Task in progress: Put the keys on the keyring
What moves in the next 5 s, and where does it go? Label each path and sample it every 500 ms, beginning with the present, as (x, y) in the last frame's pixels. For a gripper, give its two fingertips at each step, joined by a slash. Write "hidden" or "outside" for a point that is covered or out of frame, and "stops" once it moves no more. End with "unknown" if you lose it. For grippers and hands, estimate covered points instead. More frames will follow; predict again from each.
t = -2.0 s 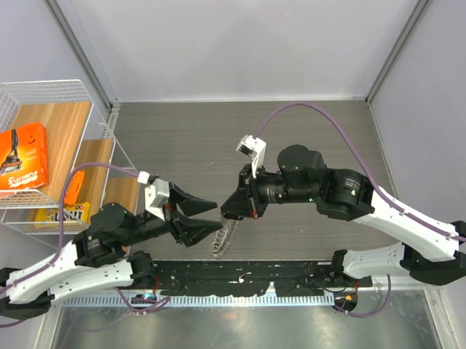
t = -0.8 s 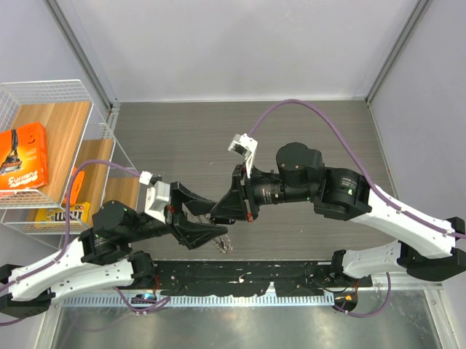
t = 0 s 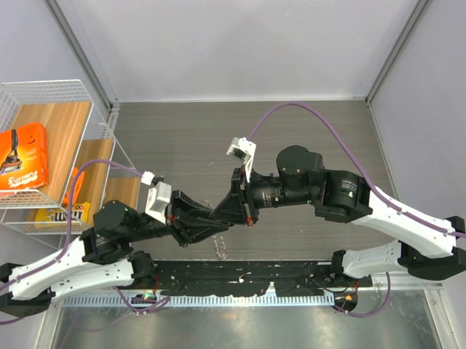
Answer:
metal ring plate with small keyrings: (213, 230) (225, 232) (229, 217) stops
robot's left gripper: (228, 217)/(229, 223) (225, 219)/(225, 223) (221, 214)/(221, 215) (232, 203)/(242, 211) (233, 209)/(247, 215) (235, 219)/(250, 225) (239, 218)/(252, 224) (240, 218)/(249, 222) (241, 218)/(245, 220) (236, 217)/(236, 217) (229, 217)/(238, 221)
robot's right gripper: (211, 217)/(211, 217) (225, 218)/(228, 208) (239, 215)/(246, 206) (259, 223)/(273, 218) (266, 223)/(281, 218) (268, 224)/(283, 219) (267, 227)/(282, 223) stops

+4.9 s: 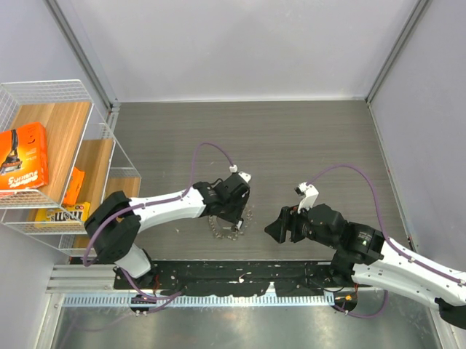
black-headed key: (235, 227) (235, 229) (232, 233) (238, 230) (239, 230) (233, 232) hidden hidden hidden hidden (239, 205)
robot's left gripper: (230, 215)/(238, 219) (229, 224)/(239, 228) (232, 227)/(241, 232) (239, 228)/(240, 229) (238, 226)/(238, 226) (230, 223)/(237, 226) (226, 226)/(238, 232) (228, 224)/(242, 231) (235, 226)/(247, 232) (244, 226)/(244, 226) (236, 214)/(237, 214)

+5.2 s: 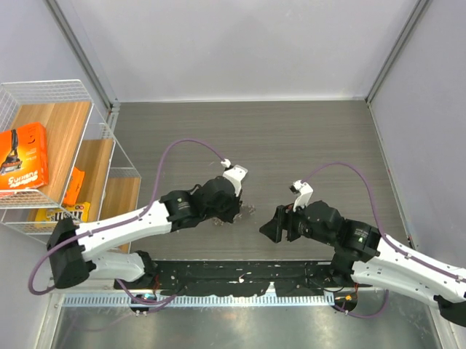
metal ring plate with small keyrings: (233, 214) (236, 225) (234, 229) (235, 231) (241, 234) (241, 236) (240, 237) (242, 236) (245, 237) stops
robot's right gripper: (261, 229)/(275, 223) (256, 223)/(268, 212) (249, 233)/(258, 219) (247, 226)/(257, 210) (243, 227)/(248, 209) (239, 232)/(241, 219) (240, 222)/(240, 220) (237, 226)/(239, 217) (239, 222)/(239, 221) (247, 218)/(247, 217) (248, 215)/(248, 214)

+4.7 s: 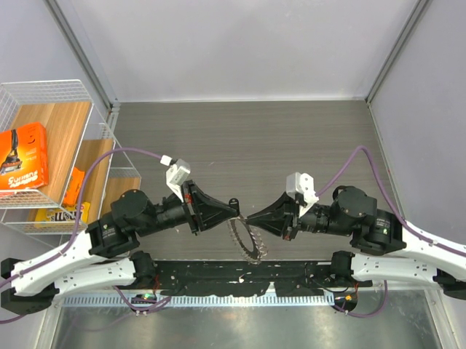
metal ring plate with small keyrings: (247, 239) (245, 234) (250, 226) (238, 214) (239, 210) (244, 203) (245, 201) (251, 193) (248, 215) (248, 197) (259, 200)
black-headed key: (234, 206) (233, 202) (232, 197) (228, 192) (229, 190) (237, 195) (246, 194) hidden (248, 208) (243, 191) (250, 205)
robot's left gripper: (235, 209)/(235, 209) (234, 206)/(234, 206) (234, 202)/(235, 202) (232, 196)/(232, 196) (232, 194)/(232, 195) (220, 187)/(224, 194) (213, 185)/(220, 191) (207, 190)/(217, 197) stops
robot's right gripper: (247, 219)/(247, 218) (248, 210)/(248, 209) (248, 198)/(248, 197) (241, 195)/(241, 194) (244, 186)/(244, 186) (248, 182)/(249, 182) (252, 179)/(253, 179) (255, 183)/(256, 182) (254, 197)/(255, 196) (249, 181)/(249, 181) (253, 212)/(253, 212)

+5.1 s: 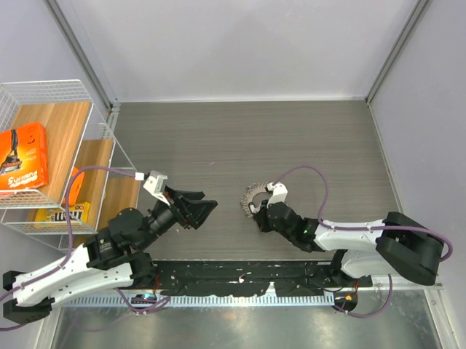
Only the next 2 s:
robot's left gripper: (204, 193)/(216, 200) (203, 195)/(216, 201) (199, 197)/(215, 205) (188, 192)/(210, 202) (192, 190)/(213, 206)
robot's right gripper: (255, 216)/(256, 216) (241, 205)/(250, 203) (248, 189)/(272, 182) (275, 181)/(302, 177) (274, 177)/(302, 171)

